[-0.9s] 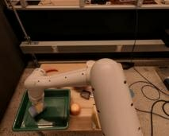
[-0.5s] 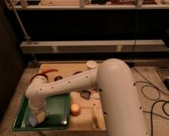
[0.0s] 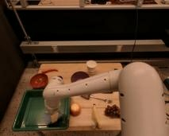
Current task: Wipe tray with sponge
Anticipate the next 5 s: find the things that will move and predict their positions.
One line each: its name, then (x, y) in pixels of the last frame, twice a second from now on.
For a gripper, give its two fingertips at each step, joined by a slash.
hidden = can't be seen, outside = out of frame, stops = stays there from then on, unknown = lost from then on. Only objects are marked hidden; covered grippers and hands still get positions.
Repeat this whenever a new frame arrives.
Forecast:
blue sponge: (53, 117) (56, 109) (46, 103) (37, 107) (43, 112) (49, 115) (51, 106) (43, 101) (35, 106) (41, 112) (48, 115)
robot's right gripper: (50, 116)/(48, 112) (55, 107)/(53, 103) (44, 101)/(42, 97) (32, 107)/(30, 104) (34, 114)/(32, 111) (46, 114)/(45, 110) (50, 103)/(49, 100) (40, 99)/(38, 96) (32, 105)/(30, 101) (35, 114)/(33, 110) (48, 115)/(46, 111)

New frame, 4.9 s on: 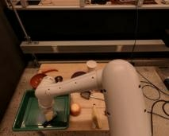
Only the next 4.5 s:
blue sponge: (48, 116) (50, 108) (47, 107) (38, 114) (36, 119) (50, 115) (46, 107) (39, 104) (34, 113) (37, 120)
robot's right gripper: (45, 116)/(43, 112) (53, 106)/(51, 103) (43, 101)/(41, 98) (29, 107)/(27, 104) (33, 118)/(31, 115) (47, 114)/(46, 111) (48, 104)/(47, 101) (36, 101)/(33, 98) (31, 110)/(29, 107) (41, 120)/(38, 117)

